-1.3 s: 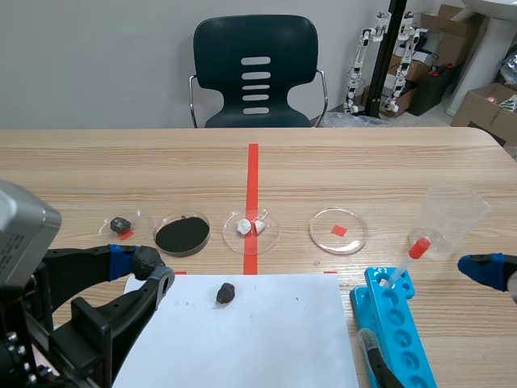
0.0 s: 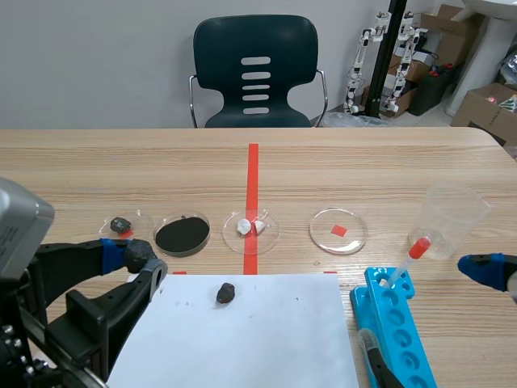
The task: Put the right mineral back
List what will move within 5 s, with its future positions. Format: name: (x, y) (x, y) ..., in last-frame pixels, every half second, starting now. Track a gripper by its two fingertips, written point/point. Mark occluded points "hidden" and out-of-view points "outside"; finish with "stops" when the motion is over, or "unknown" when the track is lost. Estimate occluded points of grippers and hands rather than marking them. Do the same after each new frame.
dark mineral rock: (140, 256) (179, 255) (210, 254) hidden hidden hidden hidden hidden hidden hidden hidden
robot's left gripper: (140, 256)/(158, 268) (184, 256)/(198, 268) (230, 261)/(242, 268) (305, 280)/(318, 287) (299, 278)/(312, 283) (291, 283)/(303, 288) (289, 279)/(304, 286) (282, 272)/(305, 282) (265, 243)/(326, 266) stops

